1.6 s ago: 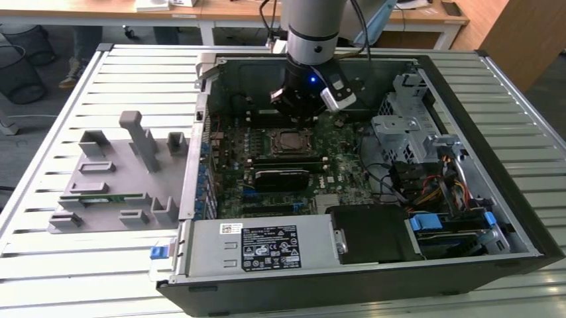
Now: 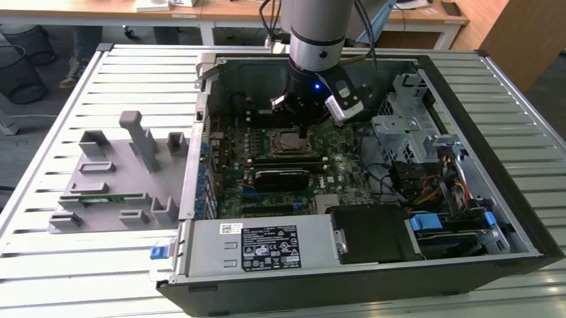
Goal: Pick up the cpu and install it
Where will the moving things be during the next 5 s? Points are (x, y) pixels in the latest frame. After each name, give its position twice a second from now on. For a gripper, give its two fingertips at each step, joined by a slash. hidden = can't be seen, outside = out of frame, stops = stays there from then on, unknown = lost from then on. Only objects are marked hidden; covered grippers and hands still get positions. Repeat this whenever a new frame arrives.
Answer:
gripper: (301, 138)/(301, 138) (301, 140)/(300, 140) (300, 142)/(299, 142) (300, 146)/(300, 146) (296, 147)/(296, 147) (295, 149)/(295, 149) (290, 149)/(289, 149) (286, 150)/(286, 150) (286, 150)/(286, 150) (284, 151)/(284, 151) (281, 151)/(280, 151)

